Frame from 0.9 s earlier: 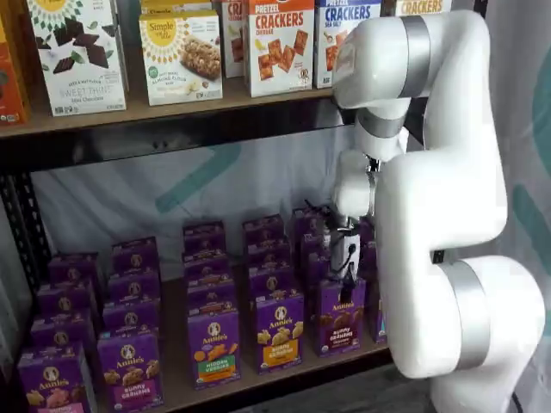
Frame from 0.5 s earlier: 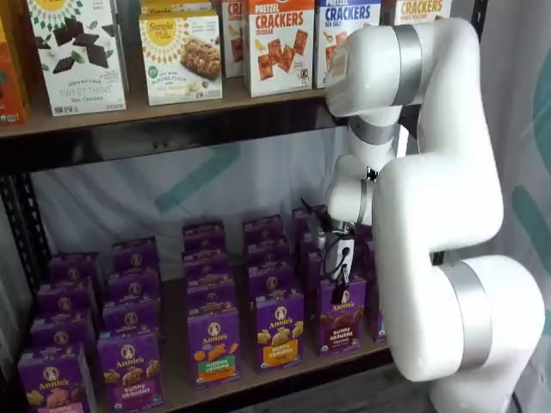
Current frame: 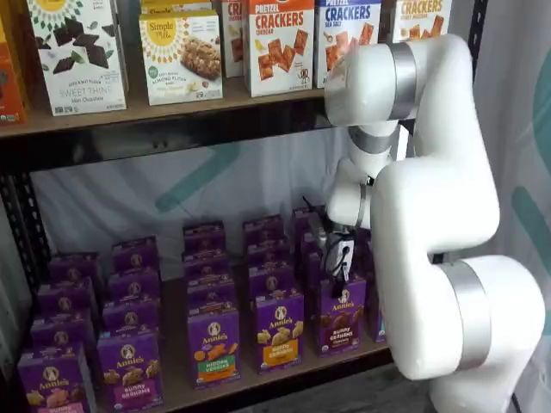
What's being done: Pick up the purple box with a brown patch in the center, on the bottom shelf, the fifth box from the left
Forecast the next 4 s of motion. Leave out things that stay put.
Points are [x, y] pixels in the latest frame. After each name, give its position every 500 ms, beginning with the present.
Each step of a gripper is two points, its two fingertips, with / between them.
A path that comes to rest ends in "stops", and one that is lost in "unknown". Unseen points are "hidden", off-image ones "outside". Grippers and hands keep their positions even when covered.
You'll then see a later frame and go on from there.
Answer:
purple chocolate Bunny Grahams box: [341, 318] [341, 318] [341, 318] [341, 318] [342, 318] [342, 318] [343, 320] [347, 323] [352, 323]
robot gripper: [337, 298]/[331, 283] [343, 306]/[336, 291] [343, 310]/[337, 294] [340, 311]/[335, 296] [340, 310]/[335, 298] [339, 308]/[336, 300] [339, 309]/[336, 302] [343, 311]/[340, 303] [349, 310]/[346, 302]

